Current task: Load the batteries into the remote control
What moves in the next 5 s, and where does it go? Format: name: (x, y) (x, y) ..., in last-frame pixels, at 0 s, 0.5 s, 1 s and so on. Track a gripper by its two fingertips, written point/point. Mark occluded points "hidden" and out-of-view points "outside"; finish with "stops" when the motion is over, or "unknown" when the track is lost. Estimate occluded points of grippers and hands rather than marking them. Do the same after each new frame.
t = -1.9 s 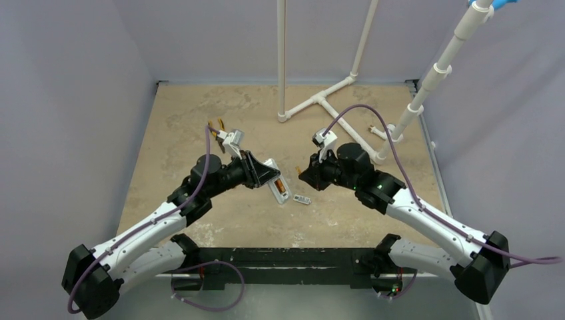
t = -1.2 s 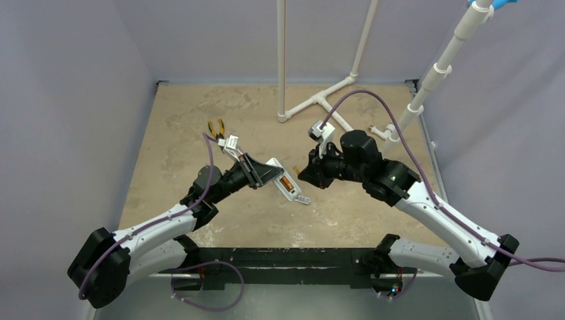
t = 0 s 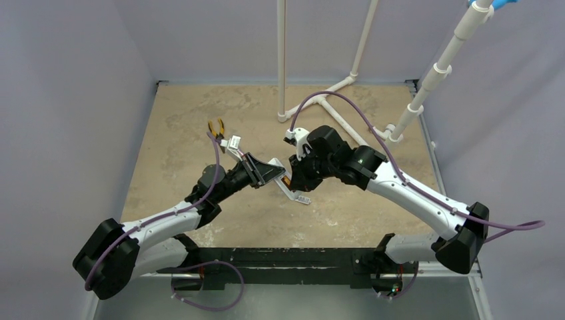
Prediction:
orange battery: (288, 181) (288, 180) (288, 180) (289, 180) (289, 181) (289, 181) (290, 181) (292, 182) (291, 188) (288, 194) (287, 194)
robot's right gripper: (291, 186)/(292, 185) (291, 186)/(292, 186) (291, 188)/(293, 186) (290, 186)/(293, 184) (290, 184)/(291, 183) (287, 182)/(290, 180) (285, 183)/(290, 178) (287, 171)/(294, 166) (304, 170)/(318, 153) (296, 191)/(297, 171) (296, 203)/(294, 196)

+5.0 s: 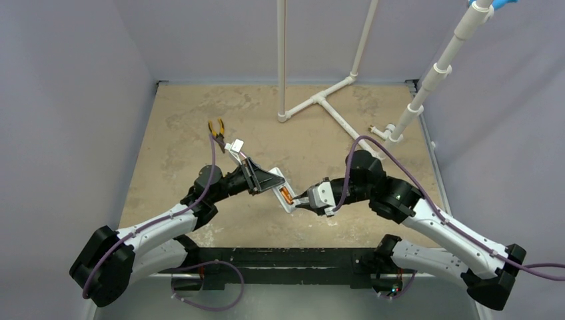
white remote control: (283, 190) (283, 190) (283, 190) (283, 190) (283, 190) (283, 190) (283, 190) (267, 181) (260, 185) stops
orange battery: (287, 194) (287, 194) (287, 194) (287, 194) (286, 194) (286, 194) (286, 194) (270, 185) (264, 188) stops
robot's left gripper: (282, 179)/(284, 178) (283, 180)/(284, 179) (283, 180)/(284, 179) (283, 179)/(284, 178) (282, 180)/(283, 179) (281, 179)/(282, 178) (282, 180)/(283, 179) (263, 170)/(265, 168) (257, 175)/(259, 174) stops
robot's right gripper: (295, 204)/(294, 198) (291, 207)/(289, 201) (290, 202)/(288, 197) (289, 203)/(288, 198) (288, 201)/(288, 199) (283, 197)/(283, 195) (282, 190)/(282, 188) (295, 174)/(304, 155) (300, 203)/(308, 183) stops

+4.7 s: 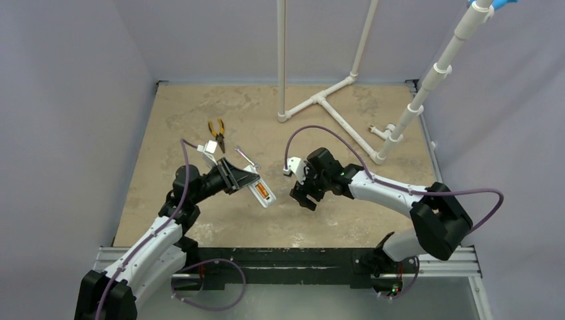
white remote control: (260, 187) (260, 187) (260, 187) (260, 186) (260, 185) (260, 185) (260, 185) (260, 183) (260, 178) (265, 173) (270, 174)
orange battery: (263, 190) (263, 190) (263, 190) (263, 189) (263, 189) (263, 188) (263, 188) (263, 187) (264, 181) (269, 177) (274, 177)
small white battery cover: hidden hidden hidden hidden hidden hidden (302, 200) (301, 198) (301, 193) (297, 185) (295, 174)
robot's left gripper: (257, 176)/(258, 175) (257, 177)/(258, 175) (257, 177)/(259, 175) (257, 176)/(259, 175) (257, 175)/(259, 174) (257, 175)/(258, 174) (257, 175)/(258, 174) (257, 174)/(259, 172) (257, 170)/(259, 168) (258, 161)/(260, 159) (267, 166)/(268, 164)
robot's right gripper: (301, 204)/(308, 185) (303, 206)/(309, 188) (304, 204)/(310, 188) (306, 205)/(312, 189) (306, 206)/(311, 191) (305, 205)/(308, 194) (305, 202)/(308, 196) (307, 202)/(309, 196) (309, 200)/(311, 195) (302, 192)/(305, 187) (300, 176)/(304, 172)

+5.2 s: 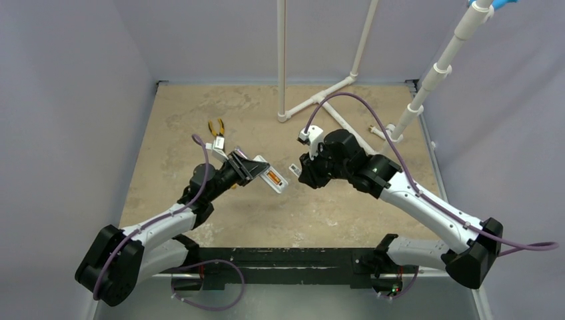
small white battery cover: (296, 171) (289, 173) (283, 174) stops
robot's right gripper: (300, 178)/(304, 174) (294, 179)/(298, 175) (288, 185)/(291, 182) (284, 183)/(288, 179) stops

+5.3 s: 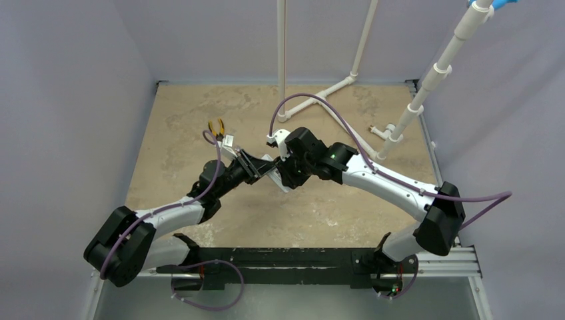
robot's right gripper: (284, 182)/(288, 178) (284, 183)/(288, 179) (282, 184)/(288, 178) (280, 185)/(289, 176) (278, 183)/(289, 170) (287, 163)/(310, 147) (296, 159)/(322, 147) (308, 152)/(329, 153) (303, 158)/(312, 162) (296, 164)/(305, 169) (290, 166)/(297, 171)

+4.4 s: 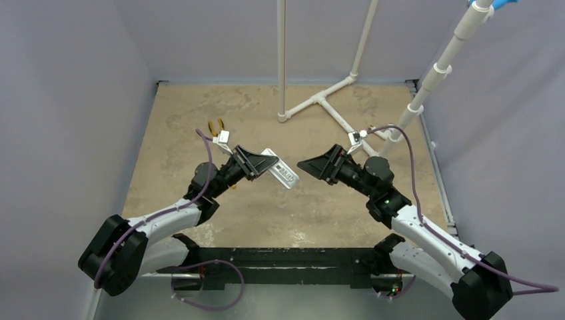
robot's right gripper: (298, 163)/(306, 167) (290, 166)/(297, 171) (288, 170)/(294, 174) (287, 172)/(291, 175) stops

